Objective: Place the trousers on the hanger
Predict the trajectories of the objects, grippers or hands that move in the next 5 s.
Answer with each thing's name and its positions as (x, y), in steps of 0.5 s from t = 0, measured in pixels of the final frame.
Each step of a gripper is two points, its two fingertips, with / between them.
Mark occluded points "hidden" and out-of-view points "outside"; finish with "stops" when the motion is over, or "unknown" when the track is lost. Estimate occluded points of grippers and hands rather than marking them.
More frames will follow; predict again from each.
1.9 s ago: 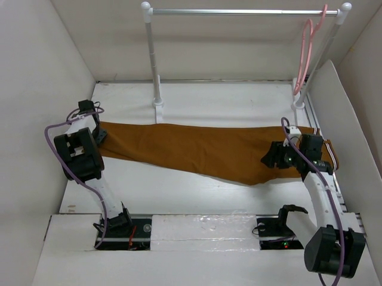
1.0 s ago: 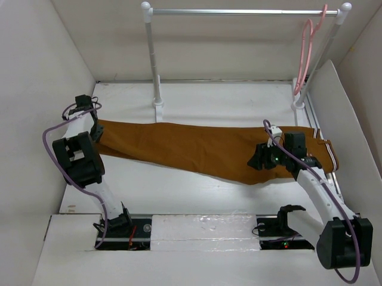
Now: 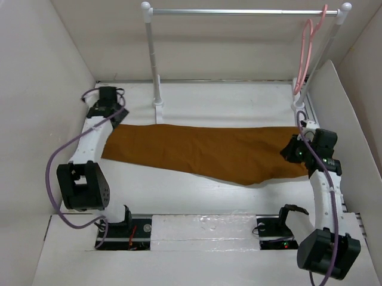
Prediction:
brown trousers: (213, 151) (213, 151) (213, 150) (209, 152) (200, 155) (201, 149) (204, 151) (195, 153) (172, 162) (161, 167) (161, 167)
robot's left gripper: (110, 129)/(121, 117) (185, 139)/(199, 136) (153, 147)/(163, 140) (164, 147)/(167, 146) (181, 165)/(182, 165) (200, 174)/(202, 174) (220, 179)/(221, 179) (125, 120)/(127, 118) (109, 97)/(111, 94) (147, 149)/(151, 146) (141, 155)/(145, 152)
robot's right gripper: (280, 152)/(281, 152) (314, 161)/(328, 175) (311, 159)/(319, 174) (309, 151)/(310, 152) (273, 142)/(274, 142) (274, 92)/(275, 92) (250, 84)/(252, 83) (192, 89)/(193, 89) (120, 146)/(129, 137) (201, 152)/(209, 146) (220, 182)/(221, 181)

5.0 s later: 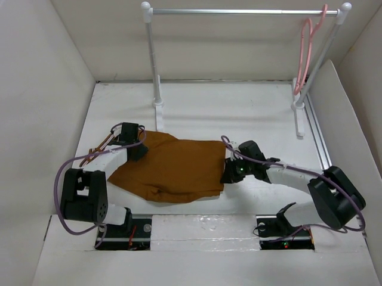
brown trousers: (161, 167) (166, 156) stops
pink clothes hanger: (307, 51) (307, 51) (307, 51) (308, 51) (313, 49) (318, 44) (297, 87) (270, 115) (266, 118) (265, 123) (250, 149)
robot's left gripper: (141, 155)/(144, 152) (130, 151)/(132, 148) (177, 115)/(179, 114) (195, 144)/(199, 144) (194, 146)/(199, 146) (205, 118)/(218, 117) (240, 115)/(254, 115) (256, 118)/(270, 115) (261, 121)/(273, 117) (267, 121)/(269, 120) (242, 154)/(243, 154)
robot's right gripper: (221, 181)/(221, 181) (228, 151)/(233, 150) (253, 80)/(253, 80) (313, 58)/(337, 57) (312, 74)/(315, 74) (326, 63)/(327, 63) (304, 106)/(304, 106) (280, 129)/(281, 129) (275, 132)/(276, 132) (270, 139)/(272, 138) (258, 147)/(265, 142)

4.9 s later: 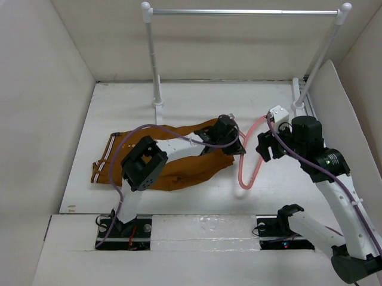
brown trousers: (167, 155) (167, 155) (167, 155) (167, 157) (203, 149) (210, 147) (212, 144) (214, 145) (212, 146) (217, 140) (229, 138)
pink clothes hanger: (251, 149) (238, 149) (230, 145) (229, 144) (218, 145) (209, 144) (212, 148) (211, 147) (214, 139) (225, 114) (233, 110)
robot's left gripper: (244, 152)/(246, 152) (233, 153)/(234, 152) (224, 152)/(226, 151) (222, 150)/(224, 150) (215, 151)/(217, 150) (204, 151)/(206, 151) (209, 154)/(211, 154) (205, 151)/(207, 151) (211, 143)/(213, 142) (226, 105)/(228, 105) (232, 108)/(235, 108)
robot's right gripper: (257, 148)/(269, 140) (242, 155)/(245, 154) (227, 148)/(234, 146) (225, 148)/(225, 148) (256, 131)/(256, 131) (273, 137)/(273, 137) (268, 125)/(268, 125) (275, 132)/(275, 132) (269, 133)/(279, 135) (240, 131)/(250, 122) (217, 131)/(223, 125)

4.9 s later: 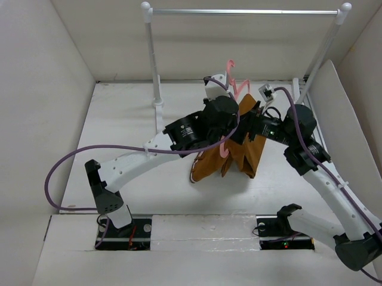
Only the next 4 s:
brown trousers: (230, 141) (223, 116) (230, 113) (240, 102) (273, 90) (292, 85) (289, 86) (283, 84) (286, 84)
pink clothes hanger: (233, 112) (227, 100) (235, 95) (251, 77) (283, 56) (303, 51) (306, 57) (301, 52) (302, 52)
robot's left gripper: (232, 107)/(234, 106) (228, 106)/(231, 106) (229, 98)/(243, 98) (214, 79)/(231, 76) (203, 118)/(218, 116) (193, 132)/(208, 130) (193, 131)/(207, 129) (191, 124)/(212, 119) (176, 101)/(196, 94)
robot's right gripper: (219, 129)/(226, 122) (218, 136)/(219, 136) (221, 127)/(222, 127) (237, 107)/(238, 107) (278, 68)/(278, 69) (294, 62)/(293, 64) (295, 70)/(295, 71) (308, 67)/(314, 73) (265, 89)/(281, 77)

